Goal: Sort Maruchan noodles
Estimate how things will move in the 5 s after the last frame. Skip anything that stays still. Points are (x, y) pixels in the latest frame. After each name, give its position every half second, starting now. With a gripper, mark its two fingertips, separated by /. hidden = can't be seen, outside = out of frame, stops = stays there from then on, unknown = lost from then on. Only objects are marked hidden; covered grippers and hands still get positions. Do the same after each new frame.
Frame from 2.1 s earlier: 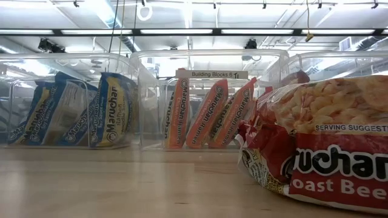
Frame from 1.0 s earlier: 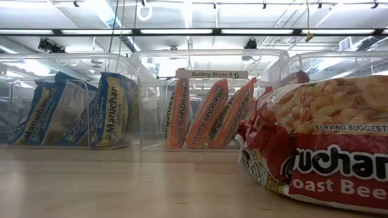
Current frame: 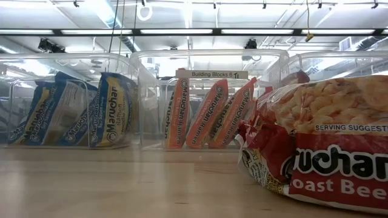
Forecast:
dark red ramen packet: hidden hidden hidden (302, 36) (305, 55) (308, 74) (307, 87) (299, 93) (312, 97) hidden hidden
dark red ramen packet: (296, 109) (296, 109) (296, 109) (296, 109) (296, 109) (296, 109) (294, 109) (288, 110) stops
robot's right gripper: outside outside (283, 2)/(284, 2) (288, 22)/(287, 22) (289, 29)/(288, 29) (325, 56)/(322, 54) (315, 69)/(314, 68) (304, 70)/(303, 69) (318, 71)/(317, 70) (313, 94)/(312, 93) (309, 89)/(308, 88)

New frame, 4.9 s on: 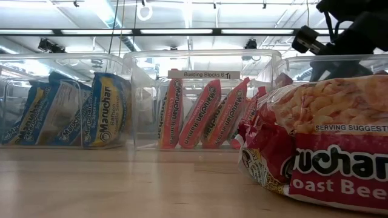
labelled clear bin of orange packets: (202, 101) (202, 101) (202, 101) (202, 101) (202, 101) (202, 101) (202, 101) (191, 101) stops
robot's right gripper: (308, 91)/(307, 90) (308, 94)/(307, 93) (308, 100)/(302, 96) (307, 94)/(297, 87) (312, 74)/(298, 70) (348, 107)/(336, 106) (344, 129)/(342, 129) (313, 123)/(313, 123) (319, 141)/(317, 140) (309, 139)/(303, 137) (319, 132)/(312, 130)

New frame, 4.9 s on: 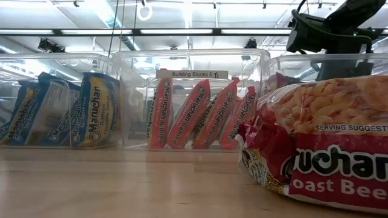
dark red ramen packet: (281, 110) (279, 108) (277, 98) (277, 98) (276, 98) (275, 101) (278, 106) (281, 110) stops
clear bin of dark red packets: (330, 101) (330, 100) (329, 93) (329, 93) (328, 93) (328, 95) (329, 98) stops
robot's right gripper: (318, 132)/(311, 130) (309, 138)/(303, 136) (300, 130)/(294, 127) (317, 129)/(307, 126) (313, 126)/(302, 124) (325, 124)/(314, 123) (329, 133)/(317, 131) (356, 137)/(345, 136) (322, 136)/(317, 134) (322, 124)/(316, 122) (303, 83)/(297, 81)

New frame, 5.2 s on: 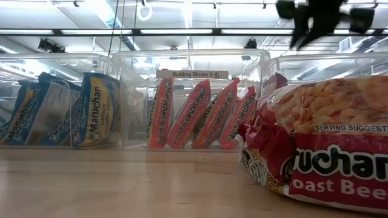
dark red roast beef ramen packet: (324, 144) (324, 144) (324, 144) (324, 144) (330, 145) (355, 147) (353, 141) (347, 112) (340, 83) (341, 62) (352, 55)
robot's right gripper: (297, 51)/(291, 49) outside outside (335, 22)/(283, 50) (374, 86)/(305, 104) (363, 25)/(308, 52) (348, 127)/(302, 134) (372, 160)/(328, 163) (343, 103)/(338, 104) outside outside

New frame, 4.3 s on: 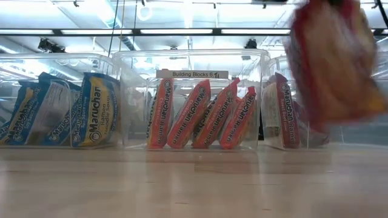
dark red roast beef ramen packet: (336, 65) (348, 58) (359, 50) (353, 74) (336, 101) (329, 109) (331, 110) (333, 111) stops
robot's right gripper: (345, 8)/(342, 10) outside outside (363, 59)/(364, 59) (315, 84)/(316, 85) (304, 94)/(308, 95) (303, 88)/(313, 91) (309, 85)/(319, 89) (317, 78)/(326, 81) (286, 43)/(292, 48) outside/(267, 2)

